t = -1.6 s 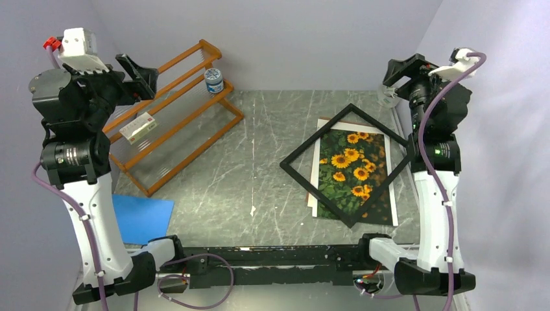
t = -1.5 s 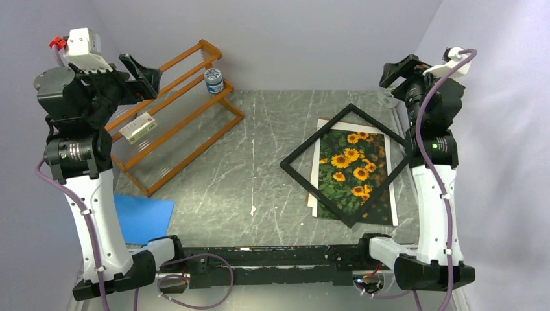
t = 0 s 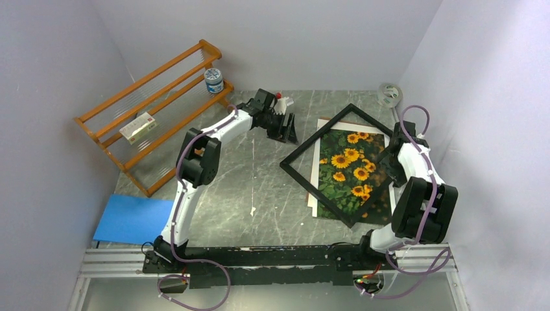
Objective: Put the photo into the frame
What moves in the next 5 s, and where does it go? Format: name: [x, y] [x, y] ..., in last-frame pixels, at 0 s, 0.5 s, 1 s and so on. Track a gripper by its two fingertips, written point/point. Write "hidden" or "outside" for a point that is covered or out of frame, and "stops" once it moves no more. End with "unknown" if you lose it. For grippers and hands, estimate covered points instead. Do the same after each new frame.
black picture frame: [349, 162] [349, 162] [340, 162] [317, 161] [295, 160] [288, 158] [281, 156] [275, 154] [270, 152] stops
robot's left gripper: [286, 142]/[298, 143] [286, 153]/[296, 156] [289, 155]/[294, 156] [281, 159]/[284, 160] [240, 175]/[243, 176] [218, 171]/[222, 172] [202, 166]/[219, 167] [215, 154]/[235, 155] [289, 164]/[302, 169] [299, 189]/[311, 192] [304, 201]/[315, 200]
robot's right gripper: [380, 169]/[395, 185] [378, 177]/[389, 190] [379, 184]/[384, 189] [374, 176]/[379, 181] [334, 173]/[339, 176] [311, 168]/[316, 171] [298, 160]/[315, 168] [365, 162]/[379, 177] [383, 190]/[395, 210] [354, 188]/[368, 203] [355, 196]/[367, 208]

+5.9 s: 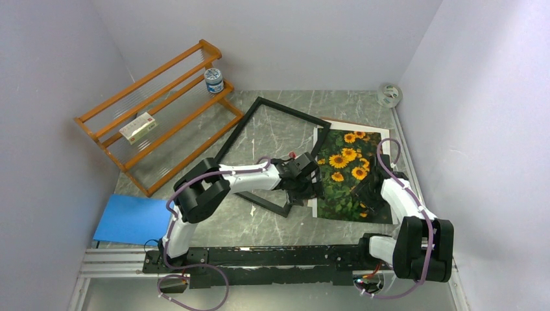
robot's left gripper: [302, 204]/[324, 199] [301, 204]/[319, 199] [309, 205]/[321, 200] [307, 204]/[312, 201] [307, 202]/[318, 197] [309, 203]/[316, 199] [310, 202]/[312, 200] [307, 201]/[316, 196] [311, 204]/[325, 197] [306, 205]/[324, 198] [308, 205]/[317, 200]

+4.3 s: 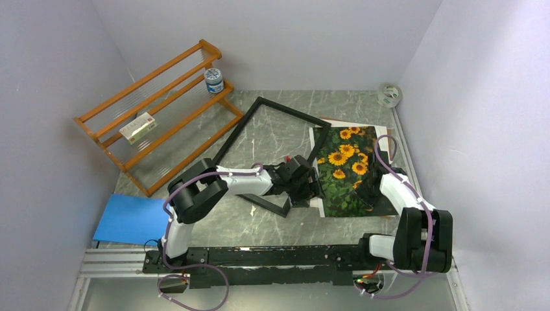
sunflower photo: [353, 171] [353, 171] [353, 171] [353, 171] [354, 171] [356, 172] [355, 178] [351, 178] [342, 170] [339, 160] [338, 168]
clear plastic sheet: hidden hidden hidden hidden hidden hidden [351, 173] [346, 169] [337, 160] [334, 150] [319, 135]
robot's left gripper: [307, 205]/[324, 198] [308, 205]/[321, 199] [308, 204]/[315, 201] [309, 201]/[312, 200] [315, 199]/[317, 198] [317, 200]/[317, 200] [319, 194]/[319, 194] [316, 169]/[316, 169] [311, 156]/[311, 156] [309, 147]/[309, 147] [297, 125]/[297, 125]
robot's right gripper: [355, 201]/[361, 207] [355, 201]/[361, 207] [354, 200]/[360, 205] [353, 199]/[359, 204] [352, 198]/[357, 203] [350, 195]/[361, 204] [358, 166]/[372, 178] [355, 161]/[371, 175] [352, 175]/[367, 189] [354, 174]/[369, 187] [355, 153]/[371, 166]

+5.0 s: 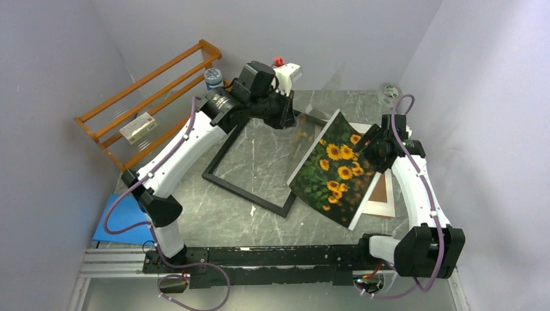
sunflower photo: [338, 169] [356, 183] stops
clear plastic sheet: [318, 133] [292, 131] [283, 130] [274, 129] [268, 128] [266, 127] [265, 125] [265, 123] [263, 121] [260, 119] [258, 133]
robot's left gripper: [296, 123]/[296, 123] [272, 106]/[272, 106] [268, 103]/[268, 103] [258, 86]/[258, 86] [253, 72]/[253, 72] [254, 69]/[254, 69] [251, 71]/[251, 71] [244, 70]/[244, 70] [235, 78]/[235, 78] [222, 89]/[222, 89] [216, 96]/[216, 96]
robot's right gripper: [355, 151]/[370, 164] [337, 152]/[351, 164] [320, 154]/[332, 169] [323, 150]/[324, 172] [308, 150]/[303, 173] [291, 155]/[287, 179] [289, 143]/[283, 165] [295, 140]/[290, 153] [298, 136]/[293, 146] [296, 131]/[295, 133] [297, 129]/[296, 130]

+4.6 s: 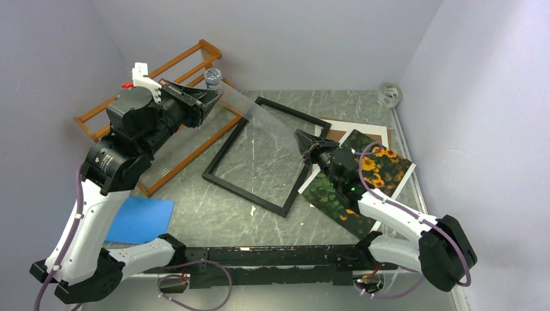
black picture frame: [270, 152] [270, 152] [270, 152] [270, 152] [270, 152] [270, 152] [271, 151] [274, 147] [286, 151] stops
clear plastic sheet: [260, 119] [258, 139] [256, 158] [269, 160] [285, 157] [289, 148] [289, 145] [290, 144] stops
robot's left gripper: [220, 90]/[220, 90] [212, 100]/[213, 98] [179, 151]/[195, 130] [196, 174]/[221, 166] [213, 152]/[235, 150] [221, 156]/[229, 155] [223, 156]/[224, 156] [222, 144]/[223, 145] [227, 143]/[227, 143] [228, 159]/[234, 158] [235, 162]/[250, 163]
robot's right gripper: [297, 130]/[295, 132] [299, 128]/[299, 128] [303, 150]/[303, 150] [308, 178]/[308, 178] [324, 127]/[324, 127] [321, 106]/[321, 106] [319, 106]/[319, 106] [320, 105]/[320, 105] [322, 109]/[322, 109] [319, 116]/[319, 116] [315, 116]/[315, 116]

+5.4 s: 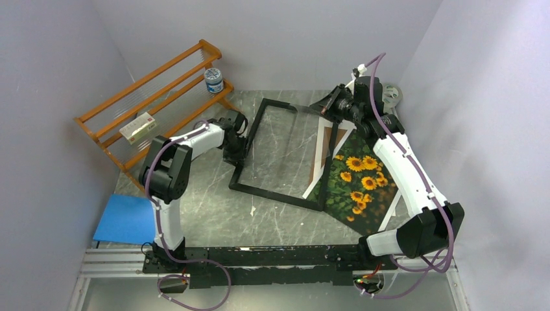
clear plastic sheet: [287, 142] [279, 134] [275, 135] [274, 146] [275, 152] [276, 157] [282, 157] [286, 156] stops
robot's left gripper: [237, 165]/[245, 166] [236, 175]/[248, 175] [200, 153]/[217, 146] [208, 163]/[223, 154] [219, 168]/[234, 160] [225, 162]/[240, 155] [229, 157]/[243, 151] [237, 155]/[250, 151] stops
robot's right gripper: [311, 106]/[311, 107] [306, 95]/[306, 95] [292, 94]/[292, 94] [297, 132]/[297, 132] [297, 144]/[301, 149] [298, 153]/[298, 153] [309, 152]/[309, 152] [314, 153]/[314, 153] stops

